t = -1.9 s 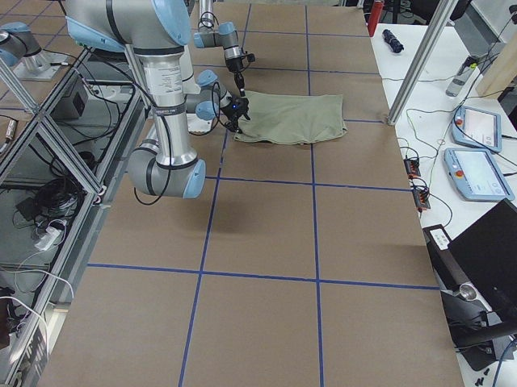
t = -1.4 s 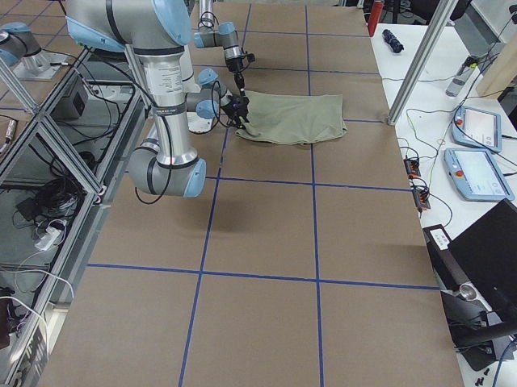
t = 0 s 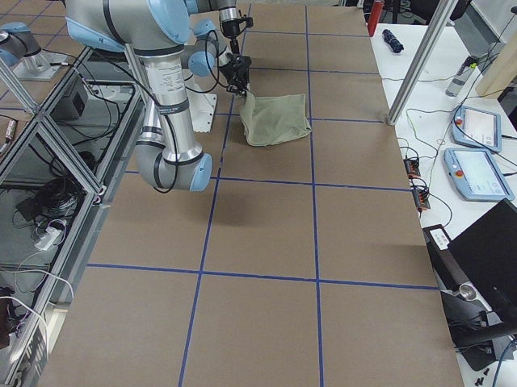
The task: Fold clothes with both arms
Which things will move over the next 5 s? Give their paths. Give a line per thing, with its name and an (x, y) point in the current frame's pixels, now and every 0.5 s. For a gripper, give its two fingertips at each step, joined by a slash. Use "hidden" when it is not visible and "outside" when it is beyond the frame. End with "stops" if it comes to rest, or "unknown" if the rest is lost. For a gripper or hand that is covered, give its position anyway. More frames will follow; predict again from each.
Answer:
olive green garment: (272, 117) (276, 117) (280, 117) (282, 118) stops
robot's left gripper: (237, 68)/(237, 68) (264, 78)/(264, 78) (290, 82)/(290, 83) (297, 89)/(297, 90) (298, 90)/(298, 93) (298, 77)/(297, 84) stops
robot's right gripper: (247, 95)/(247, 96) (272, 107)/(272, 108) (285, 116)/(284, 117) (294, 118)/(294, 119) (302, 121)/(300, 124) (303, 109)/(295, 122) (291, 110)/(285, 123) (292, 118)/(288, 130) (320, 131)/(317, 141) (331, 129)/(328, 140) (313, 119)/(310, 131)

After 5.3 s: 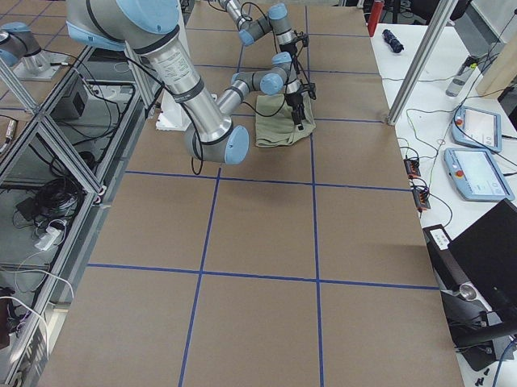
robot's left gripper: (297, 77)/(295, 83) (297, 77)/(295, 83) (297, 78)/(295, 84) (297, 78)/(295, 84) (297, 77)/(295, 83) (295, 75)/(293, 81) (293, 49)/(288, 56) (303, 14)/(296, 22) outside/(289, 6) outside/(285, 6) outside
robot's right gripper: (304, 120)/(302, 130) (293, 125)/(292, 133) (296, 127)/(297, 133) (303, 130)/(304, 133) (322, 145)/(323, 145) (322, 132)/(326, 141) (330, 134)/(336, 147) (333, 178)/(345, 195) (302, 234)/(312, 258) (284, 242)/(289, 270) (283, 244)/(288, 272)

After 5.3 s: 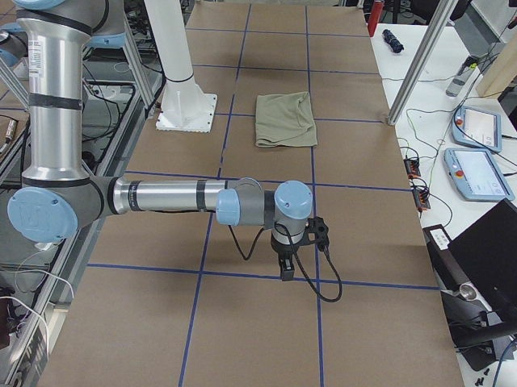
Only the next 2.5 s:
robot's right gripper: (279, 248)/(284, 276) (276, 252)/(281, 280) (273, 254)/(279, 282) (272, 254)/(278, 281) (272, 251)/(277, 278) (269, 242)/(273, 270)

